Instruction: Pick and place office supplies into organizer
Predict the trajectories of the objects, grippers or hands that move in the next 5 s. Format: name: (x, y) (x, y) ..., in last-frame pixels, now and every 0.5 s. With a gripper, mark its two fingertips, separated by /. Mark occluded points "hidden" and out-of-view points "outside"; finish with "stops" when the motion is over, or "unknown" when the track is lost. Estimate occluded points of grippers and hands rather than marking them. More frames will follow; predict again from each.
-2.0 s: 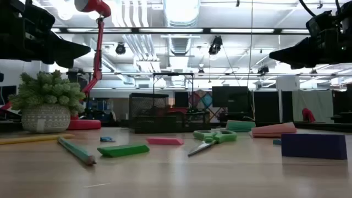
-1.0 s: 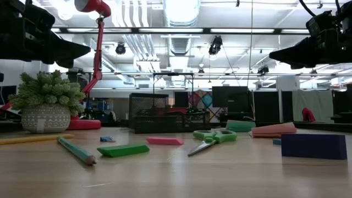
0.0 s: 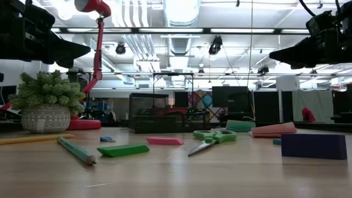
robot's left gripper: (88, 52)/(88, 52) (88, 52)/(88, 52) (88, 52)/(88, 52) (88, 52)/(88, 52) (88, 52)/(88, 52) (88, 50)/(88, 50) (90, 45)/(90, 45) (91, 37)/(90, 37) (92, 36)/(90, 34) (99, 24)/(97, 23) (102, 16)/(101, 15)
robot's right gripper: (269, 57)/(269, 57) (269, 57)/(269, 57) (269, 57)/(269, 57) (269, 57)/(269, 57) (269, 57)/(269, 57) (269, 55)/(269, 55) (270, 35)/(270, 35) (268, 52)/(268, 52) (268, 54)/(267, 55) (267, 43)/(266, 45) (250, 41)/(249, 43)

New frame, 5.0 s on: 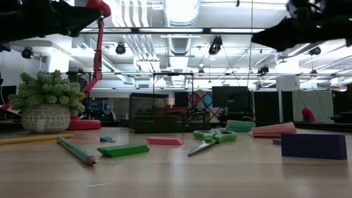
robot's right gripper: (250, 41)/(249, 43) (241, 91)/(239, 90) (236, 116)/(234, 114) (237, 118)/(235, 115) (236, 119)/(234, 115) (236, 121)/(232, 115) (235, 122)/(231, 116) (234, 133)/(229, 126) (234, 130)/(230, 124) (235, 130)/(231, 124) (236, 125)/(233, 119)

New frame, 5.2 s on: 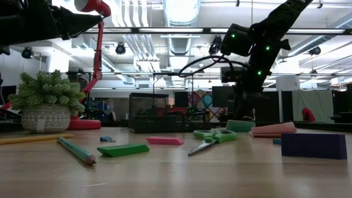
green sticky note pad: (240, 126) (240, 126) (240, 126) (240, 126) (239, 126) (240, 127) (241, 125) (235, 109) (229, 88) (217, 84) (202, 89)
robot's right gripper: (236, 119)/(233, 113) (235, 126)/(232, 120) (236, 130)/(232, 124) (234, 129)/(232, 124) (234, 128)/(232, 125) (234, 127)/(234, 127) (234, 126)/(234, 126) (231, 106)/(231, 106) (225, 74)/(225, 74) (218, 72)/(218, 72) (199, 76)/(199, 76)

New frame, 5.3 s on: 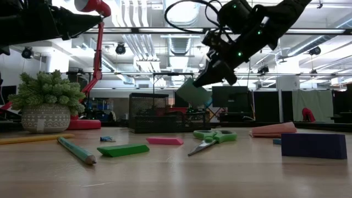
green sticky note pad: (193, 93) (191, 97) (189, 101) (188, 100) (188, 101) (187, 101) (188, 110) (188, 118) (190, 122) stops
robot's right gripper: (192, 86)/(192, 86) (189, 91)/(189, 91) (188, 96)/(188, 96) (187, 94)/(187, 94) (187, 94)/(187, 94) (187, 96)/(187, 96) (186, 104)/(186, 104) (182, 114)/(182, 114) (182, 120)/(182, 120) (184, 121)/(184, 120) (184, 121)/(183, 117)

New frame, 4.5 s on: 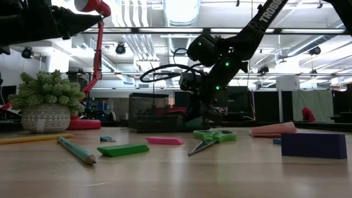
pink sticky note pad: (273, 130) (273, 130) (273, 130) (273, 130) (273, 130) (273, 130) (273, 130) (273, 130) (272, 131) (269, 131) (262, 130)
robot's right gripper: (184, 121)/(184, 120) (184, 121)/(183, 117) (186, 118)/(185, 114) (186, 104)/(186, 101) (218, 96)/(217, 94) (257, 96)/(254, 93) (274, 117)/(266, 110) (290, 131)/(281, 123) (290, 134)/(285, 129) (291, 133)/(291, 133) (278, 116)/(278, 116)

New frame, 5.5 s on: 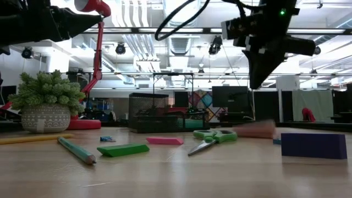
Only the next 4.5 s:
pink sticky note pad: (255, 129) (256, 130) (256, 130) (257, 130) (260, 131) (252, 128) (251, 127) (240, 108) (221, 94) (198, 93)
robot's right gripper: (253, 88)/(253, 88) (249, 89)/(248, 89) (257, 119)/(251, 113) (263, 130)/(257, 123) (269, 140)/(264, 134) (262, 138)/(262, 138) (258, 122)/(258, 122) (247, 100)/(247, 100) (230, 86)/(230, 86) (201, 87)/(201, 87)

